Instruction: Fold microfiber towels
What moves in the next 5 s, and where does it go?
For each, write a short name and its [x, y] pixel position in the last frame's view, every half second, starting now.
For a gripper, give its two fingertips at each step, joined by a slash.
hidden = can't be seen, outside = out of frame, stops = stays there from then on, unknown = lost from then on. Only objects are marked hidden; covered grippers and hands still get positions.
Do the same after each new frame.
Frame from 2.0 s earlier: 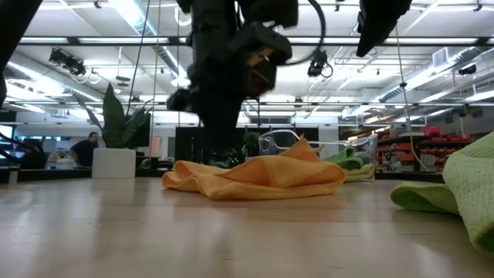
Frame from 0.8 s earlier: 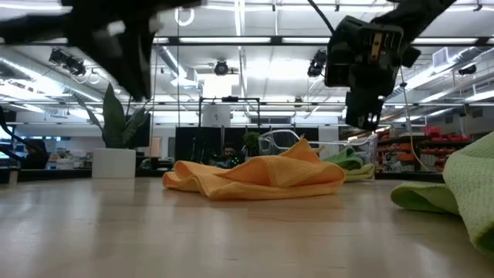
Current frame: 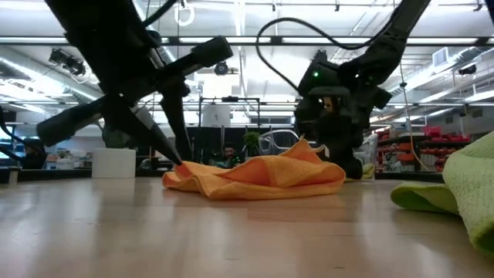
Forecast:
orange microfiber towel: [255, 175] [249, 176] [249, 177] [230, 176] [227, 176] [228, 175] [250, 172] [260, 152] [261, 129] [271, 114] [291, 106]
robot's left gripper: [183, 163]/[192, 158] [187, 163]/[196, 158] [191, 162]/[200, 157] [197, 160]/[205, 156] [215, 154]/[223, 150] [221, 143]/[228, 139] [230, 91]/[232, 89] [235, 94]/[237, 93] [232, 99]/[234, 98] [230, 101]/[232, 100] [228, 103]/[229, 102]
robot's right gripper: [315, 170]/[319, 182] [297, 160]/[300, 174] [296, 177]/[301, 191] [272, 175]/[278, 189] [271, 189]/[273, 192] [270, 186]/[270, 186] [284, 160]/[284, 160] [287, 130]/[287, 130] [277, 92]/[277, 92] [280, 78]/[280, 78] [301, 66]/[301, 66]

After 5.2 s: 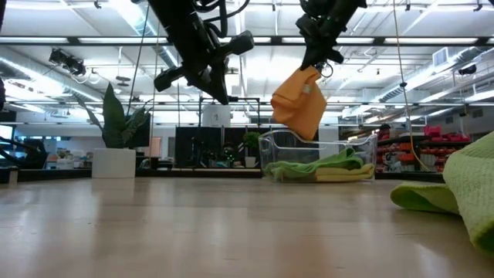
orange microfiber towel: [299, 103] [294, 124] [285, 114] [300, 127] [293, 121] [283, 116] [299, 133] [314, 151] stops
robot's left gripper: [227, 104]/[229, 103] [224, 107]/[226, 106] [224, 110]/[225, 110] [224, 110]/[225, 110] [224, 110]/[225, 110] [224, 111]/[224, 111] [224, 113]/[225, 112] [224, 113]/[225, 113] [223, 114]/[225, 114] [249, 102]/[250, 102] [270, 116]/[272, 114]
robot's right gripper: [302, 70]/[302, 70] [293, 91]/[293, 91] [288, 82]/[288, 82] [313, 100]/[313, 100] [291, 86]/[291, 86] [291, 93]/[291, 94] [334, 136]/[334, 136] [334, 141]/[334, 142] [330, 136]/[336, 141] [313, 112]/[318, 116] [313, 110]/[319, 114]

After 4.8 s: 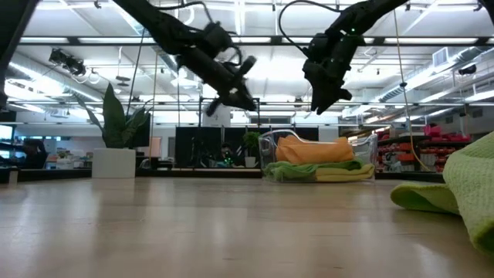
robot's left gripper: [257, 109]/[260, 106] [282, 117]/[285, 115] [279, 130]/[283, 128] [280, 135]/[284, 133] [275, 143]/[280, 141] [284, 140]/[288, 137] [291, 135]/[292, 135] [288, 128]/[288, 128] [288, 136]/[292, 133] [281, 140]/[290, 133] [288, 149]/[297, 142]
robot's right gripper: [311, 110]/[316, 113] [316, 110]/[321, 114] [323, 99]/[327, 103] [318, 91]/[322, 95] stops

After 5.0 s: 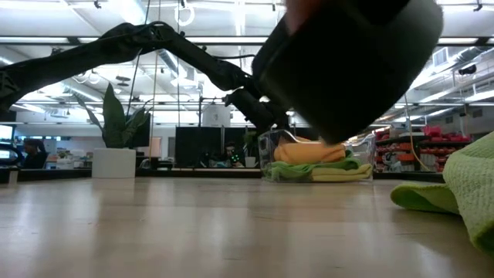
orange microfiber towel: [308, 151] [309, 150] [311, 145] [317, 124] [315, 101] [299, 86] [287, 83] [274, 75] [269, 65] [270, 59] [269, 57]
robot's left gripper: [288, 149]/[297, 142] [298, 140]/[299, 139] [315, 110]/[315, 110] [326, 98]/[327, 97] [317, 56]/[317, 55] [304, 41]/[304, 41] [301, 44]/[302, 44] [286, 35]/[287, 34] [280, 26]/[280, 25] [279, 21]/[279, 20] [277, 21]/[277, 20]
robot's right gripper: [315, 90]/[319, 94] [315, 90]/[319, 94] [316, 90]/[320, 94] [328, 78]/[332, 81] [338, 75]/[342, 79] [329, 68]/[330, 72] [321, 67]/[321, 70] [314, 52]/[311, 61] [309, 53]/[303, 61] [308, 52]/[302, 61] [309, 43]/[302, 54]

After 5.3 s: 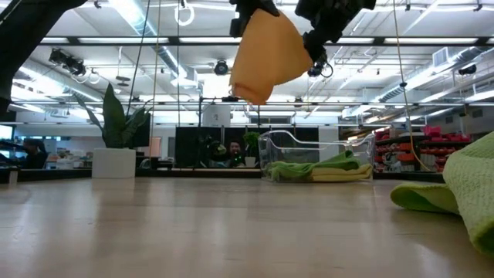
orange microfiber towel: [269, 56] [265, 51] [265, 51] [266, 50] [268, 53] [271, 73] [272, 89] [270, 90] [270, 92] [270, 94] [270, 98]
robot's left gripper: [278, 18]/[278, 18] [277, 11]/[277, 10] [277, 11]/[277, 10] [276, 11]/[277, 10] [276, 12]/[276, 11] [271, 45]/[272, 44] [276, 61]/[276, 60] [272, 64]/[272, 64] [277, 58]/[277, 57] [263, 72]/[263, 72] [264, 71]/[265, 70]
robot's right gripper: [306, 47]/[299, 57] [303, 58]/[296, 69] [303, 58]/[297, 68] [301, 48]/[294, 59] [299, 53]/[297, 57] [301, 59]/[301, 60] [292, 79]/[292, 79] [282, 65]/[282, 65] [294, 75]/[294, 75] [288, 69]/[288, 69] [287, 65]/[287, 65]

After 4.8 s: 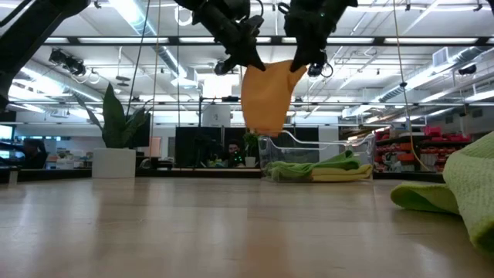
orange microfiber towel: [269, 95] [271, 102] [272, 108] [278, 117] [287, 122] [297, 131] [307, 141] [313, 147] [319, 154] stops
robot's left gripper: [264, 71]/[265, 71] [264, 71]/[264, 70] [264, 79]/[264, 79] [280, 97]/[280, 97] [285, 95]/[285, 95] [297, 112]/[297, 112] [303, 126]/[303, 125] [307, 132]/[307, 131] [303, 120]/[307, 116] [298, 97]/[302, 93] [281, 117]/[286, 111]
robot's right gripper: [293, 71]/[293, 71] [286, 63]/[286, 63] [295, 80]/[295, 80] [314, 96]/[314, 96] [310, 94]/[310, 94] [321, 113]/[321, 113] [336, 129]/[336, 129] [344, 141]/[345, 141] [346, 142]/[352, 146] [350, 138]/[358, 142] [342, 126]/[347, 130]

